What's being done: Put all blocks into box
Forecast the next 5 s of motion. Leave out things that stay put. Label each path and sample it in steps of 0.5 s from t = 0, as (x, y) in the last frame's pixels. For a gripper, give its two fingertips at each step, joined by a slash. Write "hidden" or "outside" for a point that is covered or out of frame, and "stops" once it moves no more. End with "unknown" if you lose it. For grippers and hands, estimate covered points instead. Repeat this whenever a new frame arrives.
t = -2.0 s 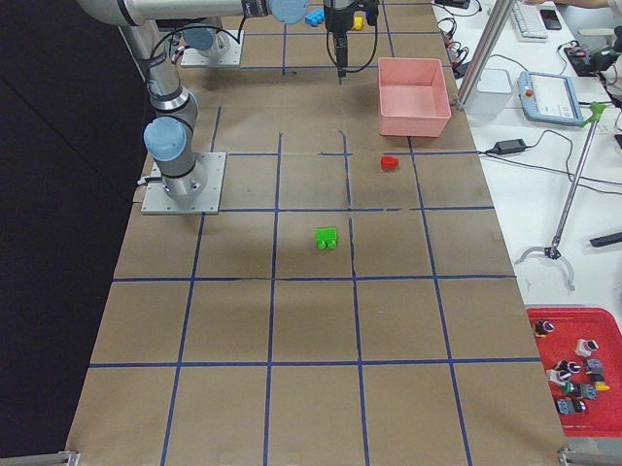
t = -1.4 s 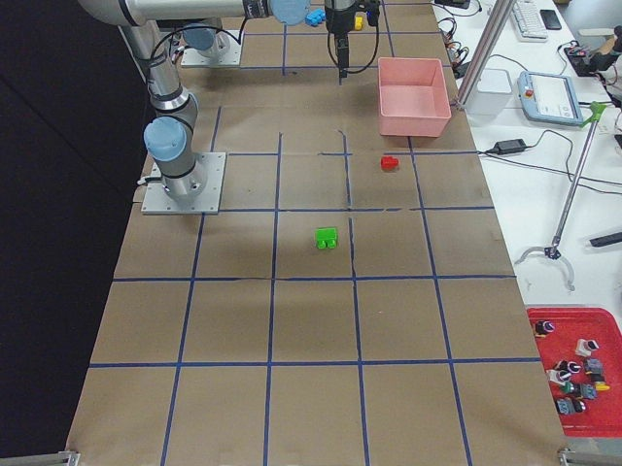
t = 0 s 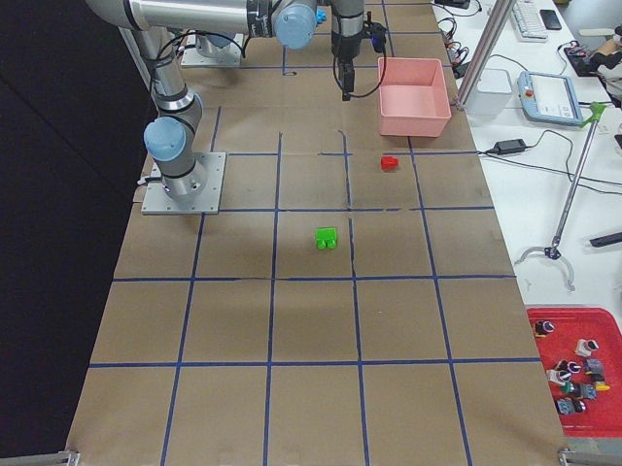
green block: (327, 238) (327, 238) (327, 238) (327, 238) (327, 238) (327, 238) (327, 238) (341, 217) (360, 186) (389, 128) (415, 76)
blue block: (315, 17) (315, 17) (315, 17) (315, 17) (315, 17) (315, 17) (315, 17) (315, 17) (317, 16) (320, 9) (324, 3)
robot's left gripper: outside outside outside outside outside/(327, 5) (311, 13)/(326, 19) (311, 17)/(326, 23) (313, 18)/(326, 23) (316, 19)/(326, 22) (318, 18)/(328, 22) outside/(338, 1)
robot's right gripper: (343, 87)/(347, 107) (338, 141)/(343, 164) (330, 175)/(332, 199) (328, 199)/(328, 223) (330, 217)/(330, 242) (327, 224)/(328, 248) (323, 231)/(324, 249) (328, 230)/(329, 246) (357, 184)/(359, 200) (393, 111)/(398, 125) (414, 70)/(418, 83)

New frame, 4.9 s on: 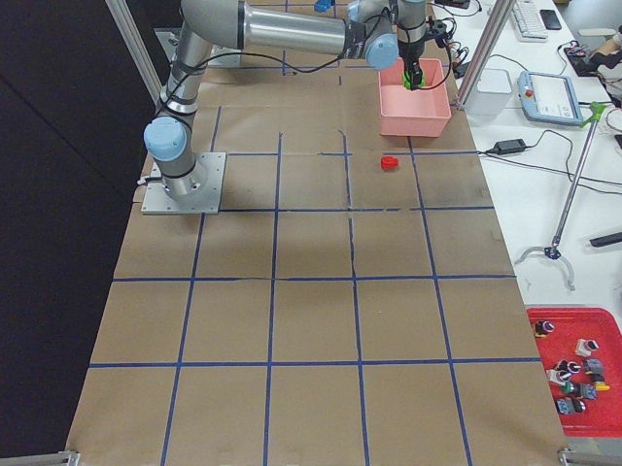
green block: (413, 80) (423, 56) (411, 83) (406, 94) hidden (406, 94) stops
red block: (389, 162) (389, 162) (389, 162) (389, 162) (389, 162) (389, 162) (389, 162) (389, 162) (396, 146) (404, 128) (411, 107)
blue block: (324, 3) hidden hidden hidden (398, 36) (400, 64) (410, 76) (421, 85) stops
robot's left gripper: (325, 3)/(335, 5) outside outside outside (398, 21)/(402, 28) (407, 63)/(410, 72) (415, 67)/(420, 78) (411, 32)/(416, 44) outside/(396, 0) outside outside
robot's right gripper: (412, 75)/(416, 87) (421, 57)/(423, 69) (428, 50)/(433, 69) (421, 82)/(426, 99) (400, 121)/(403, 137) (394, 142)/(396, 160) (396, 150)/(398, 168) (390, 155)/(391, 171) (387, 158)/(388, 170) (396, 151)/(396, 158) (408, 101)/(410, 108)

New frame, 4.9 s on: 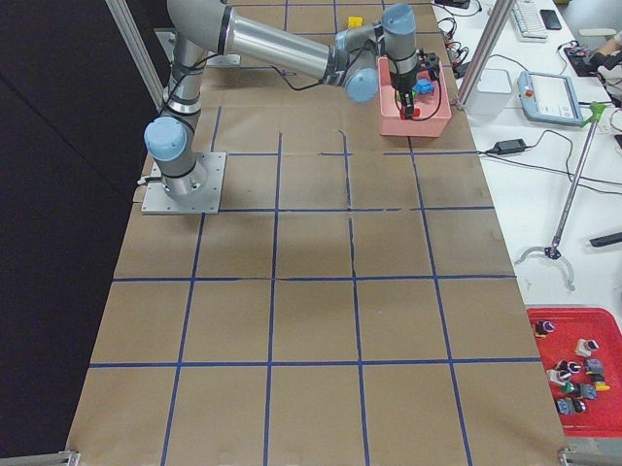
red block: (410, 113) (415, 80) (409, 84) (397, 108) (393, 117) stops
robot's left gripper: outside outside/(365, 1) (360, 10)/(360, 20) (359, 20)/(358, 30) (358, 23)/(356, 29) (361, 14)/(360, 20) outside outside (395, 13)/(401, 18) (413, 58)/(421, 64) (413, 61)/(424, 72)
robot's right gripper: (407, 111)/(409, 118) (413, 72)/(415, 79) (422, 61)/(426, 72) (425, 59)/(432, 74) (409, 58)/(416, 70) (370, 50)/(376, 64) (332, 72)/(333, 90) stops

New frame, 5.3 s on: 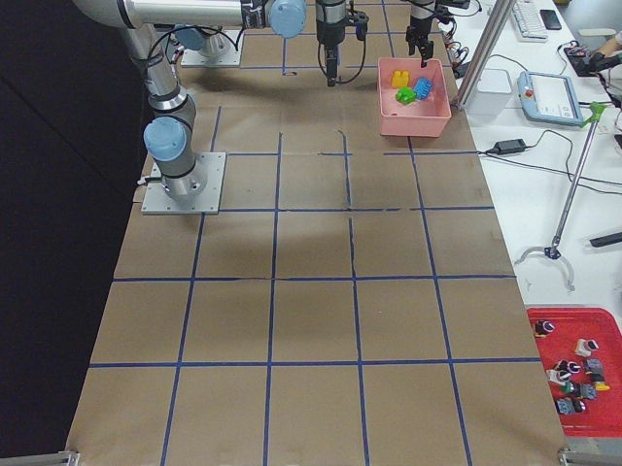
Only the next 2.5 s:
robot's left gripper: (412, 55)/(424, 66) (394, 26)/(404, 38) outside/(367, 2) outside outside outside

